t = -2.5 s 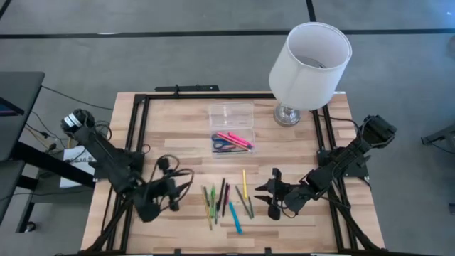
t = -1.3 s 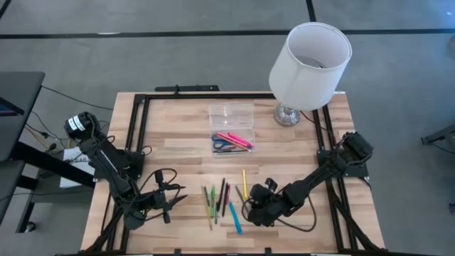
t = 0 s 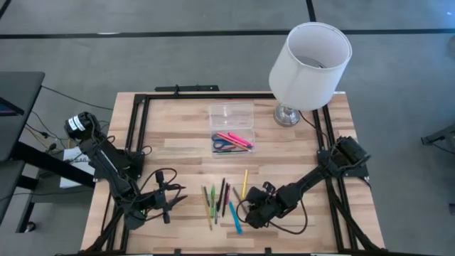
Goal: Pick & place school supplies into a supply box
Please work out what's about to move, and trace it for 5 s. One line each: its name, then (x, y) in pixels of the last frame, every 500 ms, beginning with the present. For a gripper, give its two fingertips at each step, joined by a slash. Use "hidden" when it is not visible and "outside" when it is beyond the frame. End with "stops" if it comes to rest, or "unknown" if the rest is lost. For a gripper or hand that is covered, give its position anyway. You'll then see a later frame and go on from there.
robot's left gripper: (186, 188)/(188, 195) (186, 189)/(188, 196) (186, 189)/(188, 196) (186, 189)/(188, 196) (186, 189)/(187, 196) (186, 188)/(187, 196) (186, 188)/(187, 196) (186, 188)/(187, 196) (186, 187)/(188, 194) (190, 177)/(192, 184) (192, 172)/(194, 179)
robot's right gripper: (249, 207)/(252, 202) (260, 205)/(262, 203) (263, 205)/(263, 205) (267, 203)/(267, 203) (267, 203)/(267, 203) (267, 203)/(267, 203) (267, 204)/(267, 204) (268, 204)/(268, 204) (265, 194)/(265, 194) (243, 149)/(243, 149) (241, 133)/(242, 132)

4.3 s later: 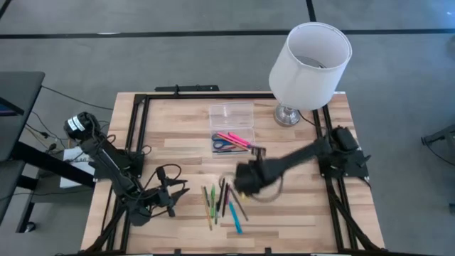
robot's left gripper: (188, 181)/(190, 188) (191, 173)/(193, 180) (192, 174)/(194, 180) (194, 179)/(195, 185) (198, 190)/(197, 197) (205, 186)/(203, 193) (211, 187)/(208, 193) (212, 191)/(208, 196) stops
robot's right gripper: (250, 165)/(250, 165) (241, 136)/(241, 135) (240, 135)/(242, 130) (237, 146)/(239, 140) (247, 170)/(248, 164) (265, 185)/(266, 178) (270, 200)/(270, 193) stops

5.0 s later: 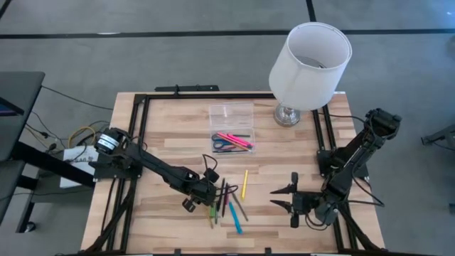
robot's left gripper: (211, 191)/(207, 196) (209, 191)/(205, 196) (207, 193)/(206, 194) (199, 178)/(198, 178) (197, 172)/(196, 174) (198, 172)/(198, 173) (205, 172)/(205, 172) (217, 165)/(217, 166) (230, 140)/(230, 140) (229, 138)/(229, 139) (224, 137)/(223, 143)
robot's right gripper: (270, 200)/(270, 194) (270, 200)/(270, 194) (270, 200)/(270, 194) (270, 200)/(270, 194) (270, 199)/(270, 193) (270, 199)/(270, 192) (270, 199)/(270, 192) (270, 198)/(270, 192) (270, 198)/(271, 192) (270, 197)/(271, 190) (265, 189)/(265, 183)

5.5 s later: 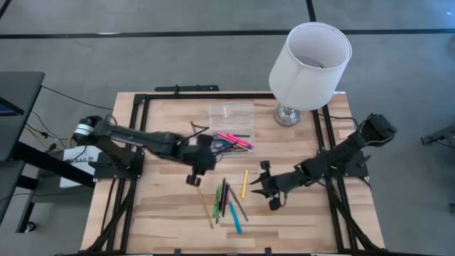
yellow marker: (245, 184) (245, 184) (245, 184) (244, 184) (243, 183) (242, 181) hidden hidden hidden hidden (232, 139)
robot's left gripper: (214, 160)/(212, 167) (193, 170)/(193, 177) (188, 174)/(188, 181) (186, 172)/(187, 179) (185, 176)/(185, 183) (181, 178)/(182, 185) stops
robot's right gripper: (251, 191)/(250, 185) (246, 187)/(244, 182) (247, 184)/(244, 180) (248, 183)/(244, 179) (247, 182)/(244, 178) (249, 182)/(249, 182) (254, 184)/(254, 183) (254, 184)/(254, 183) (252, 182)/(252, 181) (242, 156)/(242, 156) (236, 140)/(236, 139)

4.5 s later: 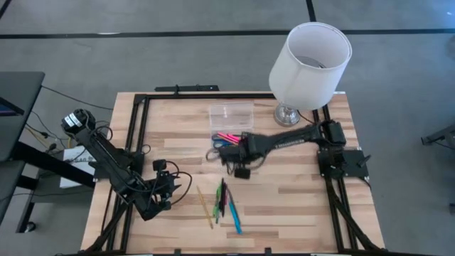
robot's left gripper: (180, 178)/(181, 184) (180, 178)/(181, 184) (180, 178)/(181, 184) (193, 195)/(192, 202) (207, 203)/(205, 207) (207, 205)/(205, 209) (209, 206)/(206, 210) (209, 208)/(205, 211) (208, 207)/(205, 211) (204, 203)/(203, 204) (199, 200)/(199, 201)
robot's right gripper: (242, 156)/(242, 156) (236, 140)/(236, 139) (234, 141)/(236, 137) (233, 164)/(233, 159) (240, 191)/(239, 185) (251, 192)/(251, 185) (263, 195)/(261, 188) (264, 195)/(263, 189) stops

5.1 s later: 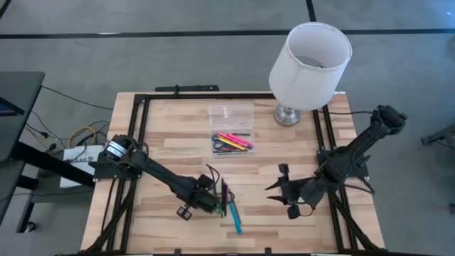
yellow-orange pencil: hidden hidden hidden hidden hidden hidden hidden hidden (195, 191) (188, 189) (185, 187)
bright green pen: (218, 201) (218, 200) (218, 200) (218, 198) (218, 197) (218, 197) (219, 195) (221, 190) stops
robot's left gripper: (196, 198)/(196, 199) (192, 195)/(191, 197) (193, 195)/(193, 195) (192, 193)/(192, 193) (196, 188)/(196, 188) (207, 184)/(206, 188) (205, 184)/(203, 189) (201, 186)/(201, 186) (198, 188)/(198, 188) (194, 183)/(194, 183) (191, 173)/(191, 173)

